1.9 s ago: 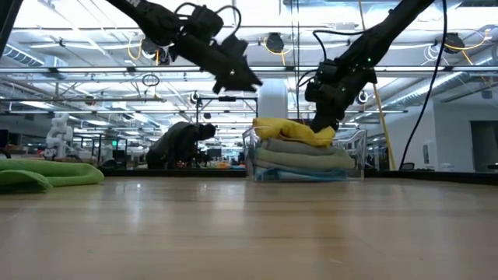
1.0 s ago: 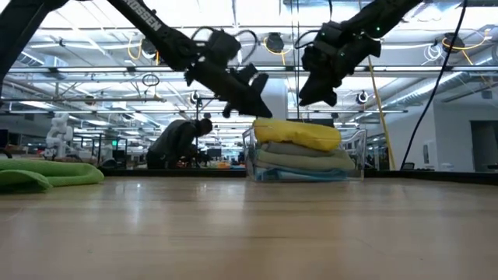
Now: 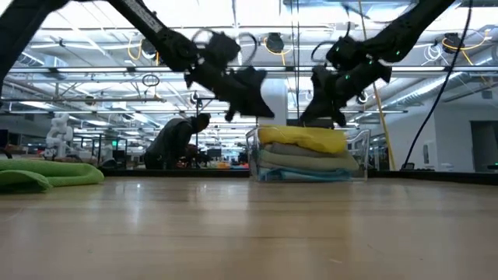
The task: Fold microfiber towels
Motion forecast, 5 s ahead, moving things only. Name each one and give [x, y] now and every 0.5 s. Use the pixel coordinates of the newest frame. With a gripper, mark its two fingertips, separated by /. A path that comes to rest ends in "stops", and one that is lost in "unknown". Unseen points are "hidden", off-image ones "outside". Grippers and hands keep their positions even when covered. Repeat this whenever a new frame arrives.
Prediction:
green microfiber towel: [35, 175] [35, 175] [35, 175] [35, 175] [35, 175] [36, 176] [51, 173] [100, 157] [158, 132] [225, 113] [259, 87]
robot's left gripper: [276, 119]/[276, 119] [225, 83]/[227, 81] [132, 105]/[139, 101] [61, 147]/[85, 144] [73, 153]/[91, 154] [51, 180]/[62, 183] [78, 189]/[78, 189] [151, 128]/[151, 128] [202, 46]/[202, 46] outside outside
robot's right gripper: [301, 118]/[301, 119] [326, 66]/[326, 66] [345, 55]/[345, 56] [333, 49]/[333, 49] [323, 42]/[323, 43] [322, 31]/[322, 31] [308, 13]/[309, 13] [311, 10]/[311, 11] [321, 17]/[321, 18] [327, 10]/[327, 11] outside/[301, 1]

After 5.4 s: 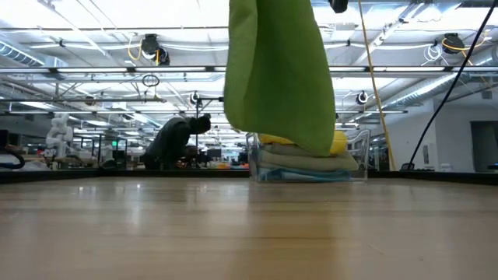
green microfiber towel: [279, 66] [257, 63] [242, 65] [242, 72] [244, 83] [245, 90] [246, 91] [249, 98] [280, 97] [286, 92] [280, 82]
robot's left gripper: outside outside outside outside outside outside outside outside [213, 10]/outside [210, 12]/outside outside

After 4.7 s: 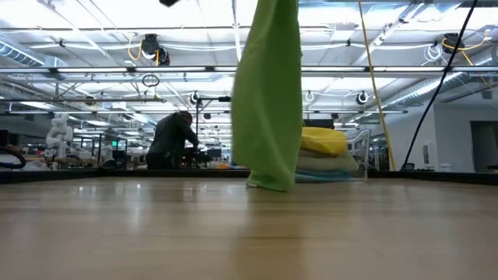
green microfiber towel: [269, 89] [288, 76] [331, 84] [338, 88] [344, 91] [349, 93] [350, 92] [351, 93] [350, 92] [342, 97] [320, 102]

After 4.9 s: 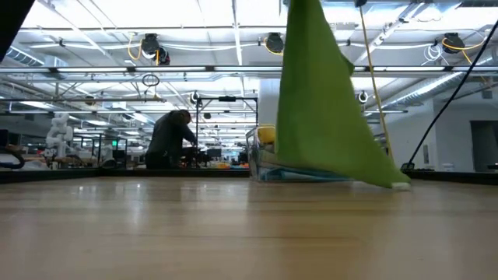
green microfiber towel: [325, 105] [299, 88] [284, 82] [302, 86] [309, 90] [303, 91] [304, 94] [305, 101] [300, 110] [286, 116] [283, 117]
robot's right gripper: outside outside outside outside outside outside outside outside outside outside/[326, 25] [289, 87]/[296, 92]

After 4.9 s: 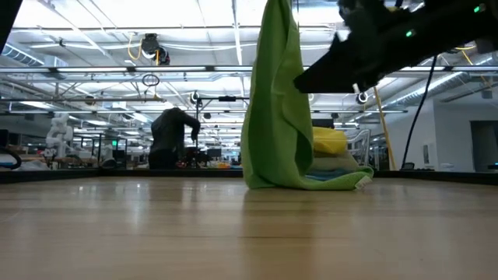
green microfiber towel: [283, 117] [282, 117] [277, 113] [260, 100] [250, 96] [263, 113] [223, 69] [237, 109] [255, 135] [255, 139] [257, 133]
robot's left gripper: outside outside outside outside outside outside outside outside [184, 53]/[184, 53] [170, 32]/[170, 32] [186, 26]/[186, 26]
robot's right gripper: [299, 82]/[305, 88] [268, 100]/[276, 99] [275, 96]/[275, 96] outside outside outside outside outside [334, 46]/[334, 47] [343, 35]/[343, 35] [332, 7]/[332, 7]

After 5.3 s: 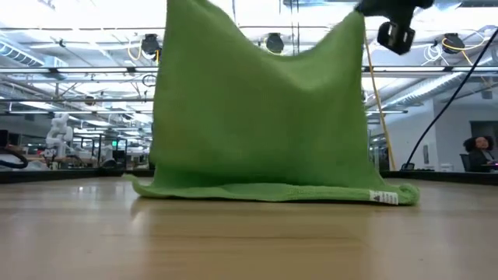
green microfiber towel: [261, 124] [265, 141] [266, 146] [266, 149] [266, 155] [266, 161] [266, 169] [266, 175] [266, 176] [266, 183] [266, 185]
robot's left gripper: outside [173, 71]/[173, 71] [203, 60]/[203, 60] [204, 65]/[204, 65] [194, 81]/[194, 81] [181, 100]/[181, 99] [166, 112]/[166, 111] [169, 119]/[168, 118] [166, 115]/[165, 110] [171, 86]/[177, 66] [187, 99]/[194, 90]
robot's right gripper: [355, 9]/[355, 9] [348, 57]/[348, 57] [336, 53]/[336, 53] [337, 67]/[337, 67] [341, 83]/[341, 83] [360, 100]/[360, 100] [380, 117]/[380, 117] [387, 143]/[387, 143] [390, 136]/[393, 151] [398, 79]/[403, 114] [371, 63]/[377, 92]

